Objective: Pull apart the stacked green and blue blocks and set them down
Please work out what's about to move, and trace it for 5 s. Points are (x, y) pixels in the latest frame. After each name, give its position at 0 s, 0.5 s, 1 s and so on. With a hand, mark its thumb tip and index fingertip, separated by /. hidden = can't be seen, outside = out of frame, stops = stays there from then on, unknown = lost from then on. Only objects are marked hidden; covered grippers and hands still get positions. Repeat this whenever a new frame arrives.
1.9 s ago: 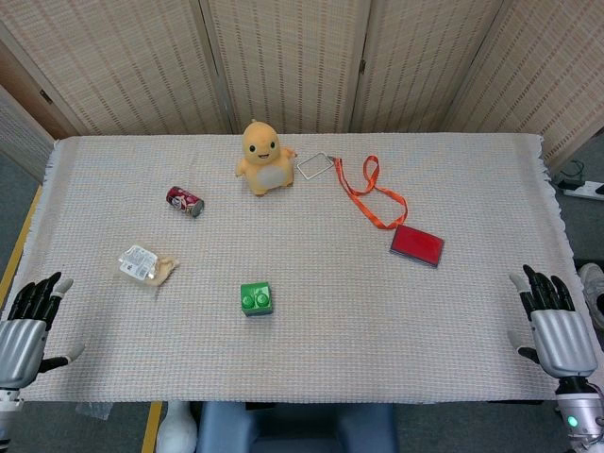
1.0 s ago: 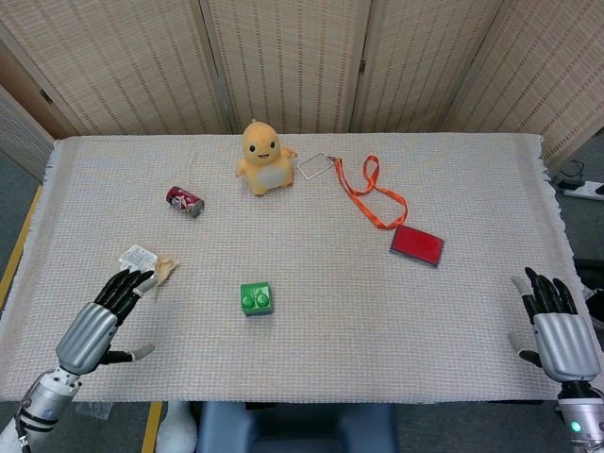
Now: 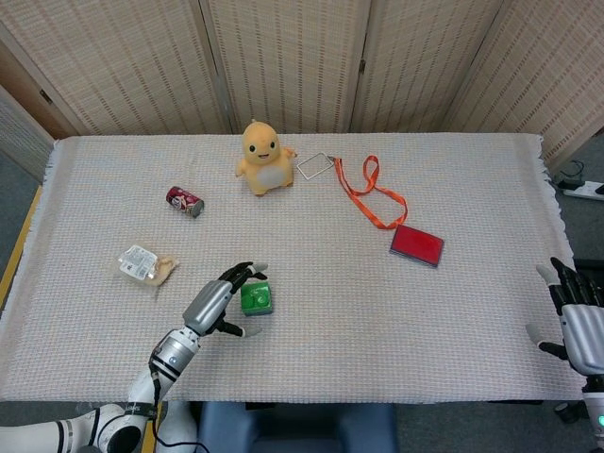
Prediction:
green toy block: (256, 297) (256, 297) (256, 297) (256, 297) (255, 296) (254, 295) (251, 294) (246, 291) (251, 287) (253, 282) (257, 280)
blue toy block: (258, 301) (258, 301) (258, 301) (258, 301) (258, 300) (259, 298) (256, 296) (255, 294) (262, 291) (265, 286) (267, 284)
left robot hand: (261, 329)/(267, 266) (262, 321)/(265, 261) (264, 316)/(265, 260) (264, 312)/(264, 263) (263, 310)/(262, 266) (263, 309)/(259, 278) (261, 309)/(257, 278) (256, 306)/(251, 273) (261, 303)/(256, 270) (263, 298)/(258, 264) (266, 296)/(262, 261)
right robot hand: (527, 325)/(537, 265) (525, 326)/(534, 267) (524, 327)/(534, 268) (524, 327)/(533, 268) (524, 327)/(532, 268) (522, 327)/(530, 269) (509, 329)/(512, 272) (450, 326)/(450, 267) (380, 309)/(375, 255) (331, 297)/(322, 247) (301, 298)/(292, 250)

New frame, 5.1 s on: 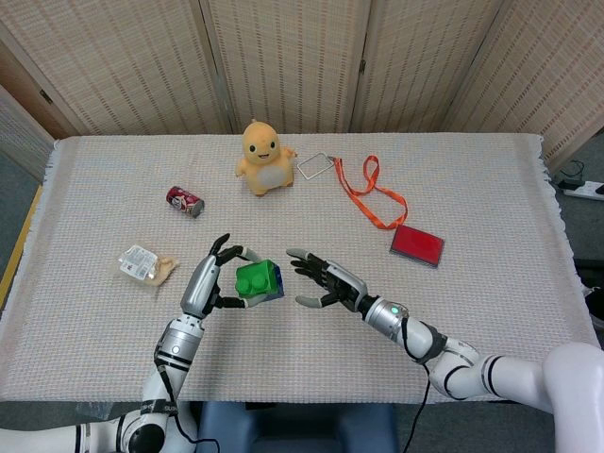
green toy block: (258, 279) (265, 280) (268, 282) (266, 282) (265, 279) (261, 271) (249, 273) (248, 284) (257, 295) (262, 299) (263, 299)
blue toy block: (268, 283) (276, 283) (277, 288) (277, 288) (279, 285) (281, 285) (305, 283) (339, 285) (348, 295) (330, 300) (316, 301)
left robot hand: (266, 295)/(262, 260) (274, 296)/(273, 261) (276, 297)/(273, 264) (274, 297)/(270, 264) (272, 294)/(267, 262) (269, 285)/(256, 262) (257, 286)/(240, 267) (254, 296)/(239, 278) (262, 307)/(250, 288) (267, 306)/(266, 269) (230, 299)/(235, 254)
right robot hand: (295, 298)/(287, 251) (282, 303)/(273, 256) (270, 307)/(271, 260) (269, 305)/(272, 262) (270, 301)/(276, 261) (275, 300)/(282, 261) (299, 299)/(299, 263) (331, 302)/(329, 268) (342, 311)/(340, 278) (347, 316)/(338, 270) (375, 308)/(359, 255)

